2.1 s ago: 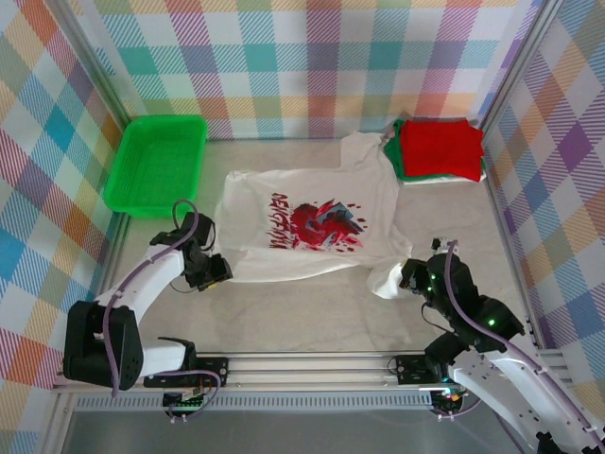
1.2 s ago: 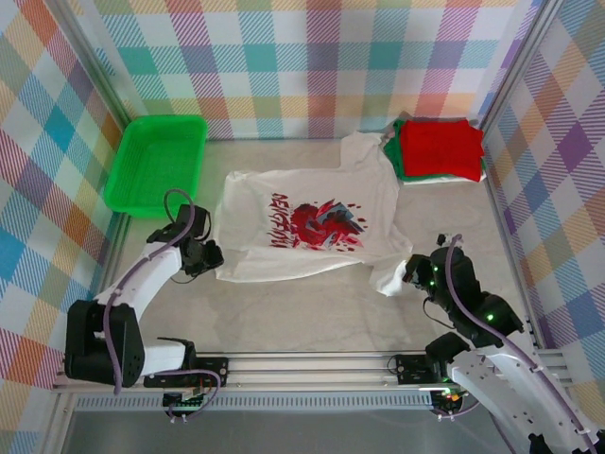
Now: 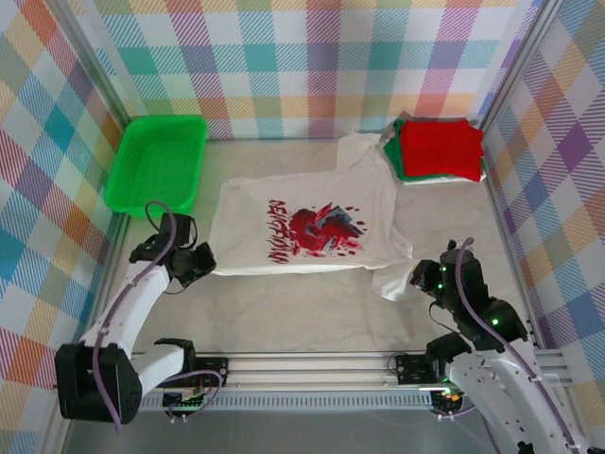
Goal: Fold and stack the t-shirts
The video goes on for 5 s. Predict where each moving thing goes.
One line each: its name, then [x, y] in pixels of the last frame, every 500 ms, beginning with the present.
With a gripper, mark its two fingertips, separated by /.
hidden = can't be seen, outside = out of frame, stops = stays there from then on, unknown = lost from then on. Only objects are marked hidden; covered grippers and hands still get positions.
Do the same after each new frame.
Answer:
white t-shirt with red print: [318, 219] [316, 218] [317, 217] [318, 212] [318, 207] [319, 206] [319, 206] [317, 193] [309, 167] [305, 174] [315, 216]
robot's left gripper: [209, 267]/[209, 267] [205, 244]/[205, 244] [212, 222]/[212, 222] [212, 209]/[212, 209] [206, 217]/[218, 210] [242, 251]/[251, 246] [244, 247]/[245, 247] [212, 213]/[212, 213] [155, 85]/[156, 85] [144, 115]/[144, 115] [139, 122]/[139, 122]
robot's right gripper: [420, 266]/[420, 266] [418, 252]/[418, 252] [413, 224]/[413, 224] [396, 189]/[396, 189] [400, 171]/[400, 171] [404, 179]/[404, 179] [403, 179]/[403, 179] [416, 171]/[417, 171] [479, 101]/[479, 101] [528, 109]/[528, 110] [569, 83]/[570, 83]

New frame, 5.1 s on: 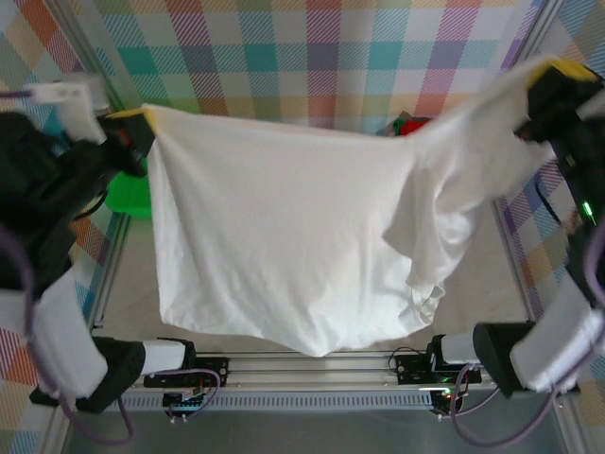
white t-shirt with red print: [317, 221] [322, 232] [328, 244] [328, 245] [317, 238] [314, 235] stops
robot's left gripper: [150, 112]/[151, 112] [213, 161]/[222, 160] [208, 140]/[226, 136] [244, 194]/[254, 190] [226, 181]/[234, 175] [228, 172]/[239, 165] [200, 215]/[218, 206] [190, 280]/[206, 270] [205, 279]/[205, 278] [205, 272]/[206, 272] [201, 268]/[201, 268]
robot's right gripper: [544, 59]/[544, 59] [375, 80]/[391, 81] [375, 77]/[402, 81] [374, 169]/[375, 169] [357, 171]/[357, 171] [346, 162]/[348, 163] [376, 197]/[385, 200] [387, 293]/[399, 297] [385, 319]/[401, 327] [371, 350]/[389, 357] [383, 339]/[383, 339]

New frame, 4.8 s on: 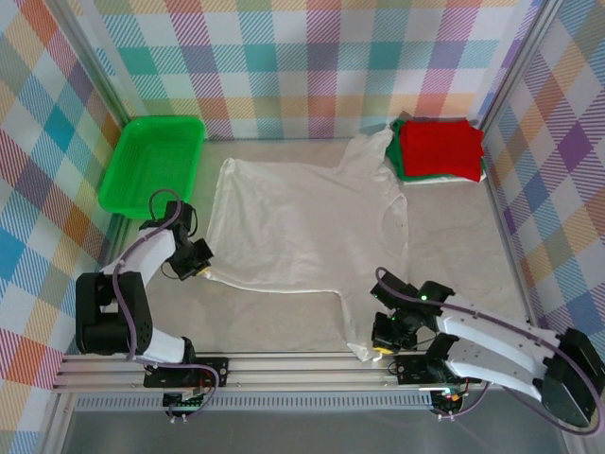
white t-shirt with red print: [315, 234] [314, 226] [311, 210] [310, 207] stops
robot's left gripper: [203, 269]/[204, 269] [199, 270]/[200, 270] [201, 234]/[201, 233] [201, 227]/[201, 226] [196, 204]/[209, 197] [227, 225]/[240, 221] [238, 220]/[252, 218] [237, 223]/[251, 220] [234, 224]/[248, 221] [213, 248]/[227, 243] [207, 247]/[219, 241]
robot's right gripper: [378, 348]/[378, 348] [394, 304]/[394, 304] [399, 240]/[399, 240] [394, 211]/[394, 212] [382, 163]/[389, 166] [367, 200]/[377, 204] [362, 192]/[364, 193] [350, 165]/[358, 167] [356, 190]/[369, 194] [385, 228]/[397, 235] [400, 235]/[400, 236]

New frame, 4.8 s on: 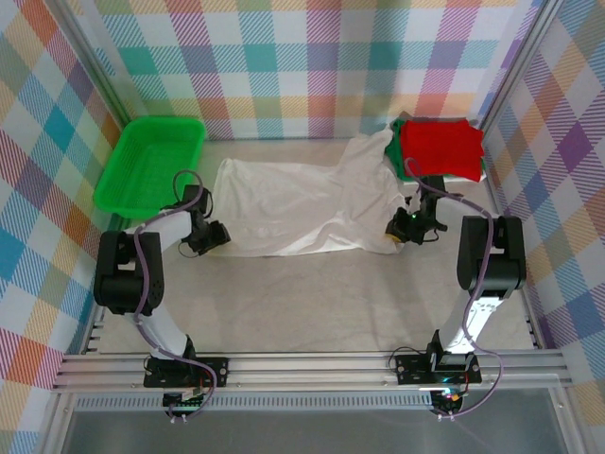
white t-shirt with red print: [309, 202] [308, 204] [308, 204] [312, 218] [318, 240] [319, 240] [319, 240] [319, 240] [318, 239] [315, 236] [313, 236]
robot's left gripper: [211, 248]/[224, 242] [208, 246]/[221, 239] [221, 226]/[235, 219] [226, 243]/[239, 236] [218, 270]/[234, 261] [219, 178]/[236, 171] [215, 200]/[233, 194] [221, 203]/[226, 202] [223, 200]/[223, 200] [217, 193]/[218, 193] [217, 193]/[218, 193]
robot's right gripper: [388, 234]/[388, 235] [399, 234]/[408, 241] [367, 208]/[377, 211] [358, 232]/[368, 237] [375, 249]/[386, 256] [366, 143]/[379, 148] [370, 150]/[384, 155] [372, 147]/[384, 152] [378, 140]/[378, 140] [379, 130]/[379, 130] [379, 127]/[380, 127]

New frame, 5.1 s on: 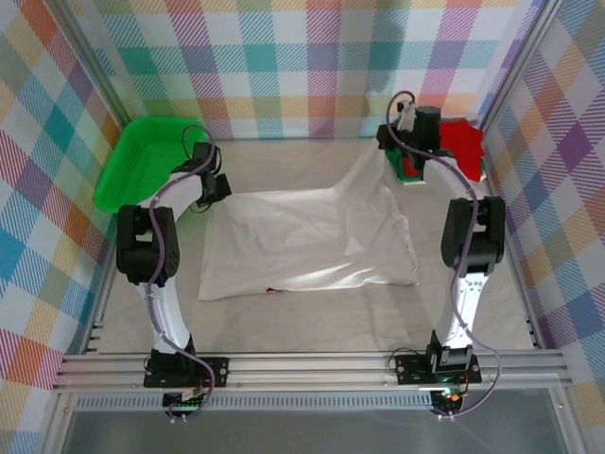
white t-shirt with red print: [313, 236] [313, 242] [312, 240] [310, 246] [308, 252] stops
robot's left gripper: [216, 195]/[217, 195] [213, 210]/[213, 210] [209, 201]/[209, 201] [205, 211]/[205, 211] [203, 227]/[203, 227] [195, 254]/[209, 248] [225, 229]/[241, 226] [225, 239]/[241, 236] [226, 243]/[242, 240] [228, 243]/[243, 241] [244, 237]/[260, 236]
robot's right gripper: [380, 129]/[380, 129] [382, 144]/[382, 144] [385, 151]/[385, 151] [392, 174]/[392, 174] [395, 199]/[395, 199] [393, 238]/[405, 233] [367, 218]/[381, 220] [387, 242]/[400, 244] [387, 251]/[388, 251] [395, 249]/[405, 252] [393, 248]/[396, 249]

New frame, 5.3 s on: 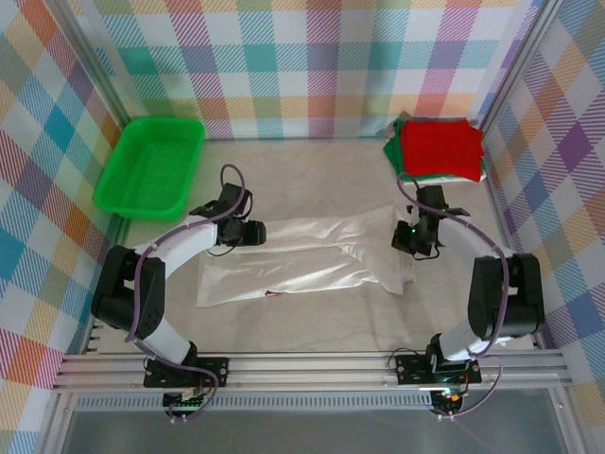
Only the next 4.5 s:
white t-shirt with red print: [307, 255] [306, 256] [305, 256] [305, 254] [296, 247] [294, 246] [292, 239] [290, 230] [294, 229] [295, 229]
robot's left gripper: [244, 237]/[260, 236] [239, 237]/[255, 236] [242, 223]/[258, 222] [240, 222]/[254, 219] [227, 274]/[240, 269] [238, 235]/[251, 230] [247, 233]/[258, 229] [250, 238]/[261, 234] [262, 241]/[273, 235] [240, 283]/[253, 277]
robot's right gripper: [395, 246]/[395, 246] [361, 266]/[364, 267] [364, 247]/[370, 249] [364, 232]/[368, 233] [318, 173]/[322, 174] [330, 163]/[335, 164] [337, 191]/[341, 193] [308, 169]/[312, 170] [307, 157]/[314, 160] [323, 267]/[333, 268]

